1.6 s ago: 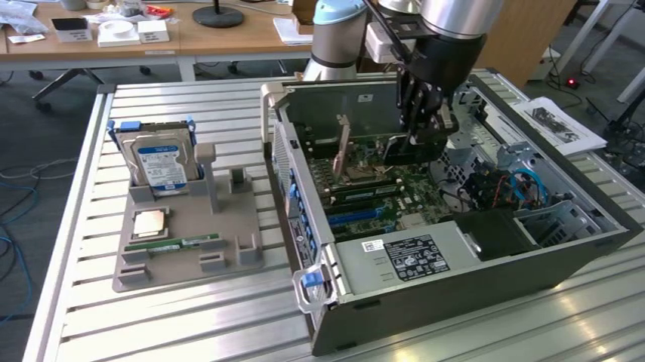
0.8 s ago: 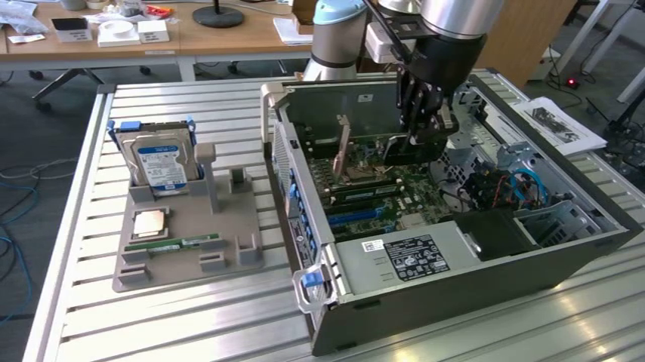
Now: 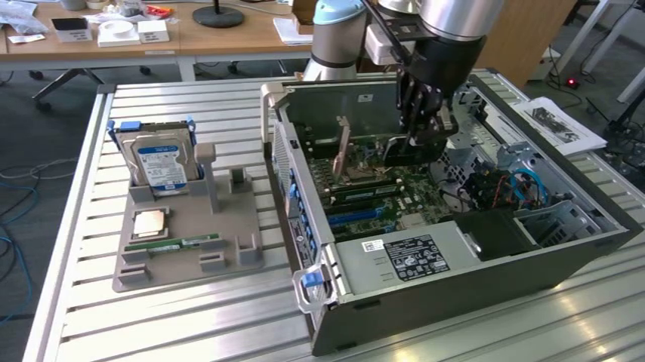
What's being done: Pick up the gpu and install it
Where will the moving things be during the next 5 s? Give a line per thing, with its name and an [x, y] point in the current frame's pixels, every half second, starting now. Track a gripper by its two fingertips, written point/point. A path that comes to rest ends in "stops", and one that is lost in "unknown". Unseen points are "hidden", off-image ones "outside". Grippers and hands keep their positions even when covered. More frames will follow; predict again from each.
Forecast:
graphics card: [391, 150] [389, 155] [388, 160] [386, 165] [384, 168] [383, 170] [382, 173] [380, 175] [379, 176] [378, 179] [377, 182]
gripper: [403, 143]/[407, 152] [401, 148]/[405, 156] [399, 152]/[403, 161] [396, 157]/[400, 166] [394, 161]/[398, 169] [391, 165]/[395, 174] [391, 166]/[395, 174] [390, 166]/[394, 175] [389, 168]/[393, 177] [388, 171]/[392, 180] [387, 175]/[391, 183]

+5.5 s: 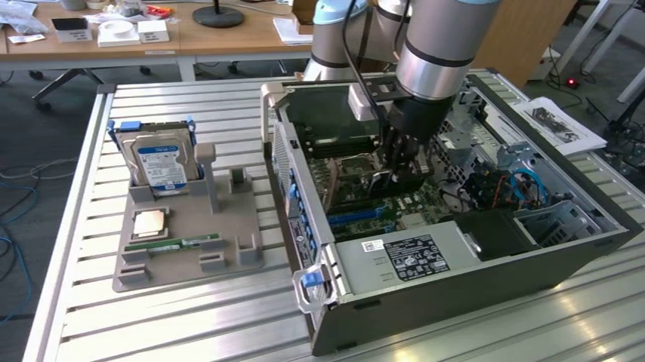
gripper: [386, 178]/[390, 186] [385, 180]/[389, 189] [383, 183]/[387, 191] [382, 183]/[386, 192] [379, 184]/[383, 193] stops

